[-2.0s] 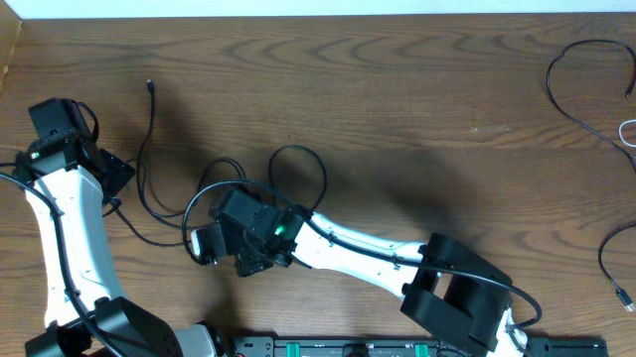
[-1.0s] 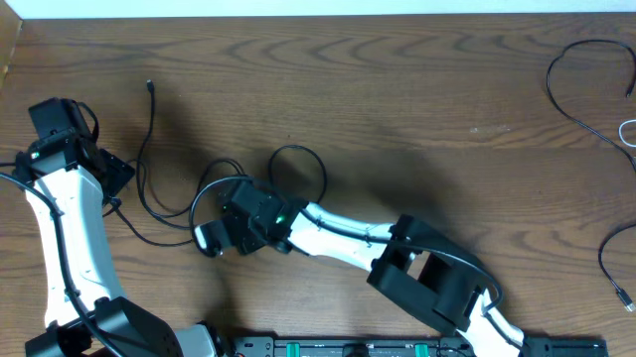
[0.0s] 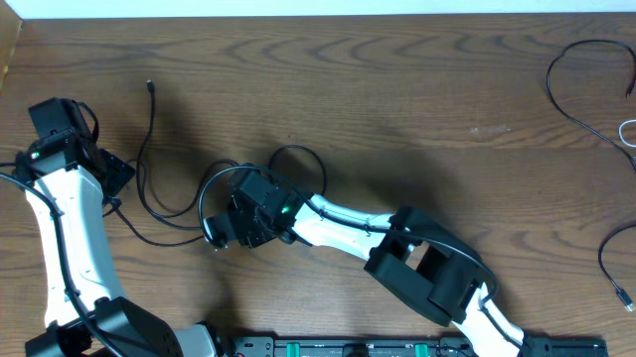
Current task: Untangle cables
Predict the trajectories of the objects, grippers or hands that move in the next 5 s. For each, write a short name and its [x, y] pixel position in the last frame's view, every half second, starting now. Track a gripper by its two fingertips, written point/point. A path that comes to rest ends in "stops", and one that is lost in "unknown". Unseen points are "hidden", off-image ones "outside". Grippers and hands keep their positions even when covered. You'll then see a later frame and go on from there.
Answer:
long black USB cable: [207, 190] [229, 173] [253, 154] [268, 151] [283, 149] [298, 147] [320, 140] [346, 139] [386, 132] [433, 128] [478, 150]
robot's right gripper: [236, 232]/[231, 215] [236, 222]/[236, 222] [278, 198]/[278, 198] [279, 202]/[279, 202] [288, 199]/[288, 199] [321, 195]/[321, 195] [350, 161]/[350, 161] [383, 107]/[383, 107] [466, 72]/[466, 72] [590, 80]/[590, 80] outside

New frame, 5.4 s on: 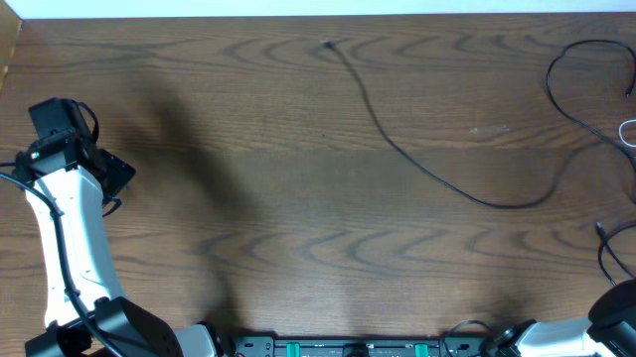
long black USB cable: [512, 172] [527, 177] stops
robot's right gripper: outside outside outside [509, 114]/[552, 122] [431, 134]/[474, 127] [398, 128]/[440, 121] [397, 121]/[433, 115] [388, 121]/[422, 114] [388, 121]/[421, 113] [398, 118]/[411, 116] [406, 117]/[406, 117]

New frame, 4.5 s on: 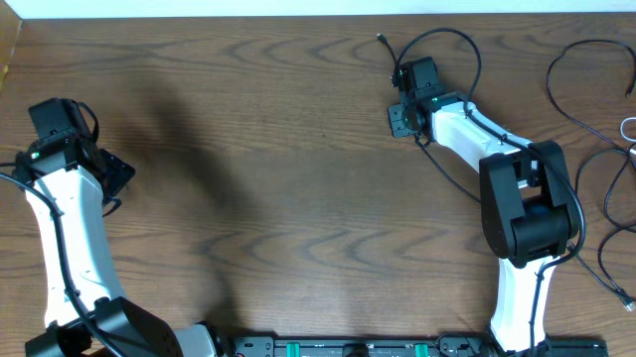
long black USB cable: [532, 178] [532, 178] [552, 178] [584, 183] [600, 201] [576, 193] stops
robot's right gripper: [399, 118]/[410, 116] [406, 117]/[406, 117] [448, 99]/[448, 99] [583, 63]/[583, 63] outside outside [583, 115]/[632, 138] [479, 145]/[522, 155] [455, 179]/[498, 191] [474, 188]/[520, 200] [525, 189]/[571, 210]

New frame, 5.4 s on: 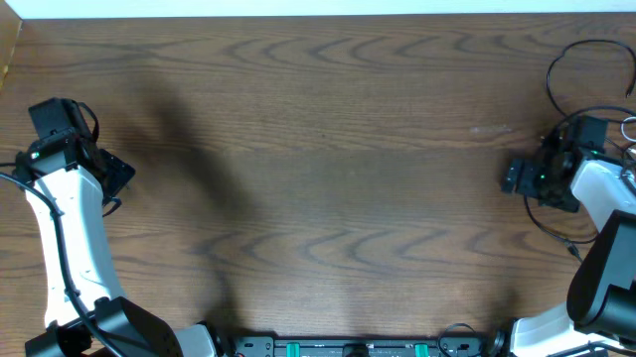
long black USB cable: [584, 195] [584, 195] [597, 199] [613, 207] [615, 208] [614, 208] hidden hidden hidden hidden hidden
thin black cable: [598, 134] [598, 134] [598, 134] [601, 105] [601, 99] stops
robot's left gripper: [73, 219]/[111, 180] [73, 219]/[111, 180] [73, 219]/[111, 180] [73, 219]/[111, 180] [73, 219]/[111, 180] [73, 219]/[111, 180] [73, 219]/[111, 180] [73, 219]/[111, 180] [73, 219]/[111, 180] [73, 219]/[111, 180] [83, 196]/[128, 156]
robot's right gripper: [504, 181]/[549, 196] [510, 185]/[558, 197] [548, 198]/[598, 217] [597, 218]/outside [573, 197]/[615, 223] [544, 152]/[595, 166] [530, 139]/[587, 145] [527, 145]/[584, 152] stops

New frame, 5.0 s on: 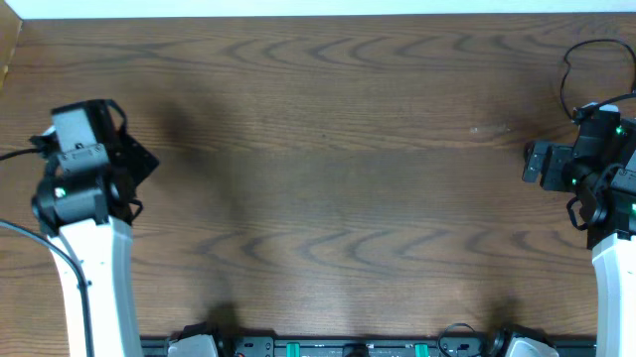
robot's left gripper: [83, 196]/[128, 156] [93, 166]/[132, 119] [122, 147]/[155, 118] [143, 185]/[186, 170] [158, 208]/[200, 191] [160, 209]/[208, 196] [169, 205]/[219, 198] stops

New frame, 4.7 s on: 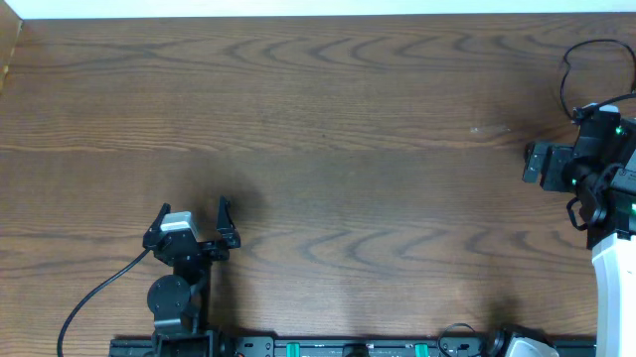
robot's right gripper: [528, 146]/[585, 153] [528, 149]/[586, 156] [521, 166]/[574, 178] [484, 199]/[532, 202] [478, 199]/[532, 197] [476, 200]/[532, 196] [474, 201]/[530, 195] [469, 202]/[524, 195] stops

